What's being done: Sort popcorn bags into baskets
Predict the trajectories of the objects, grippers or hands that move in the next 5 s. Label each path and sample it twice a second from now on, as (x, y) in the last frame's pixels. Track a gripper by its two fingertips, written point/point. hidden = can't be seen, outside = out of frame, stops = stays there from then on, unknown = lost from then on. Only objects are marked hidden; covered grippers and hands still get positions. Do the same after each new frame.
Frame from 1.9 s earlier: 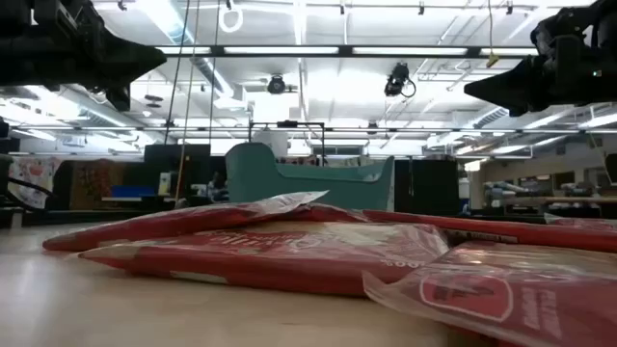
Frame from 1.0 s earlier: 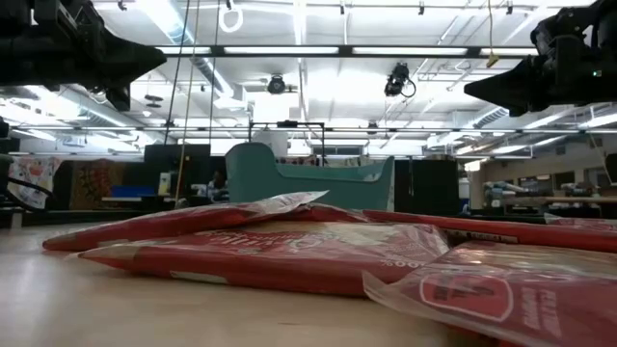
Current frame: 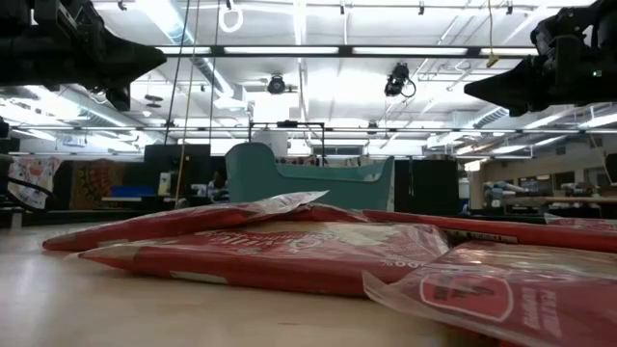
red popcorn bag: (185, 221) (185, 221) (185, 221) (185, 221) (185, 221) (186, 220) (190, 217) (193, 215) (246, 98) (299, 104) (301, 163)
left gripper: (166, 59)/(162, 57) (161, 33)/(158, 31) (153, 25)/(149, 25) (142, 65)/(143, 64) (132, 130)/(143, 127) (126, 181)/(141, 175) (128, 211)/(138, 202) (129, 241)/(135, 229) (218, 90)/(221, 83) (287, 94)/(291, 91) (287, 163)/(291, 159)

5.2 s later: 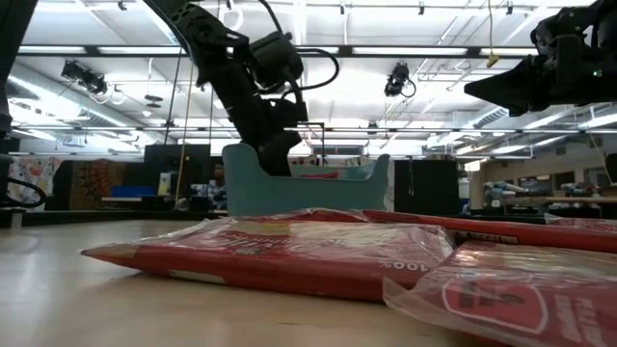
red popcorn bag: (313, 222) (313, 222) (313, 222) (313, 222) (313, 222) (299, 224) (299, 228) (305, 229) (308, 228) (328, 170) (320, 125)
red popcorn bag: (281, 256) (281, 256) (281, 256) (281, 256) (281, 256) (280, 256) (280, 256) (276, 256) (271, 255) (265, 256) (264, 256)
left gripper: (286, 191)/(291, 187) (307, 167)/(312, 160) (330, 152)/(337, 144) (367, 177)/(378, 171) (374, 201)/(362, 200) (342, 232)/(326, 224) (333, 238)/(326, 229) (330, 240)/(325, 230) (325, 239)/(322, 230) (331, 153)/(331, 145) (320, 105)/(321, 100)

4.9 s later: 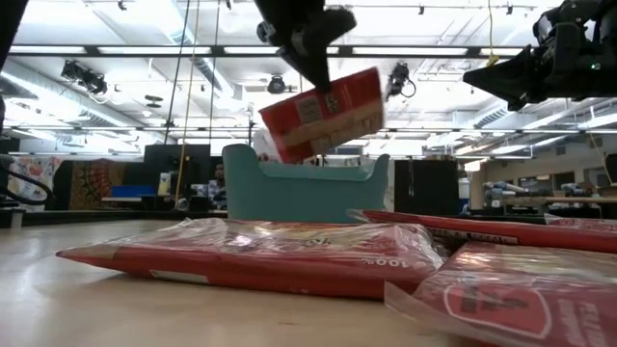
red popcorn bag: (325, 116) (302, 165) hidden hidden hidden hidden hidden hidden hidden hidden hidden
red popcorn bag: (492, 230) (492, 230) (492, 230) (492, 230) (492, 230) (492, 230) (492, 230) (492, 231) (495, 233) (492, 233) (428, 153)
red popcorn bag: (264, 256) (264, 256) (264, 256) (264, 256) (264, 256) (264, 256) (264, 256) (263, 257) (258, 259) (252, 260) (239, 260)
red popcorn bag: (536, 297) (536, 297) (536, 297) (536, 297) (536, 297) (536, 297) (536, 297) (537, 298) (540, 302) (549, 305) (551, 302)
left gripper: (325, 93)/(326, 88) (299, 152)/(302, 147) (312, 165)/(307, 162) (340, 126)/(342, 121) (336, 101)/(346, 89) (326, 120)/(343, 101) (405, 173)/(405, 163) (457, 203)/(439, 199) (440, 235)/(427, 228) (434, 246)/(428, 234) (382, 145)/(384, 137)

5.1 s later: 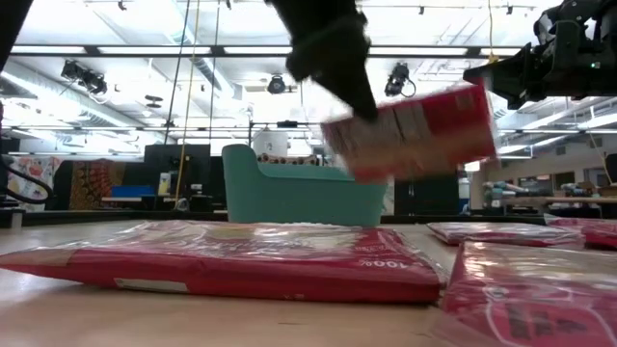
red popcorn bag: (413, 133) (326, 142) (301, 176) hidden hidden hidden hidden hidden hidden hidden hidden
red popcorn bag: (503, 234) (503, 234) (503, 234) (503, 234) (502, 234) (469, 233) (339, 230) (339, 231) (342, 231) (357, 226) (363, 197)
left gripper: (369, 120)/(373, 113) (307, 129)/(309, 124) (300, 163)/(303, 160) (380, 138)/(383, 134) (421, 191)/(427, 186) (434, 227)/(440, 221) (362, 200)/(362, 195) (409, 204)/(390, 195) (403, 242)/(382, 229) (379, 231)/(373, 221) (358, 189)/(359, 181)

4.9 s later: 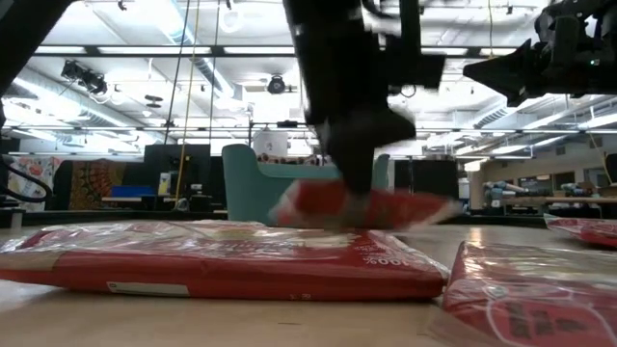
red popcorn bag: (363, 205) (359, 164) (321, 117) (307, 164) hidden hidden hidden hidden hidden hidden hidden
left gripper: (359, 200)/(360, 191) (356, 148)/(358, 141) (321, 104)/(323, 98) (304, 162)/(306, 156) (310, 167)/(309, 162) (325, 156)/(324, 151) (296, 134)/(304, 129) (190, 120)/(200, 115) (171, 115)/(180, 110) (175, 159)/(187, 150) (185, 216)/(201, 201)

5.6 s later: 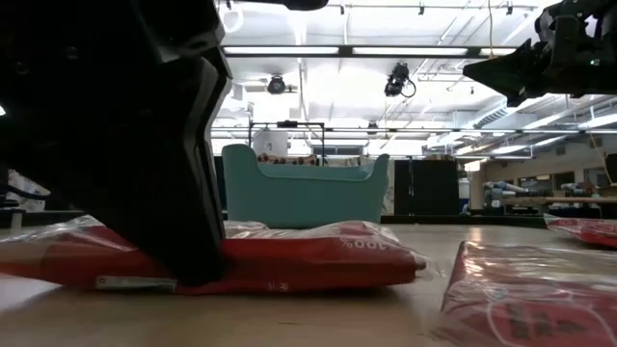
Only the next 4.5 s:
red popcorn bag: (212, 257) (220, 171) (290, 111) (319, 105) (307, 148) (300, 164) hidden hidden hidden hidden
left gripper: (198, 284)/(217, 262) (210, 153)/(219, 140) (284, 88)/(288, 79) (318, 93)/(320, 86) (313, 137)/(315, 132) (305, 140)/(308, 134) (304, 100)/(311, 91) (271, 78)/(283, 67) (186, 159)/(193, 153) (171, 197)/(178, 193)

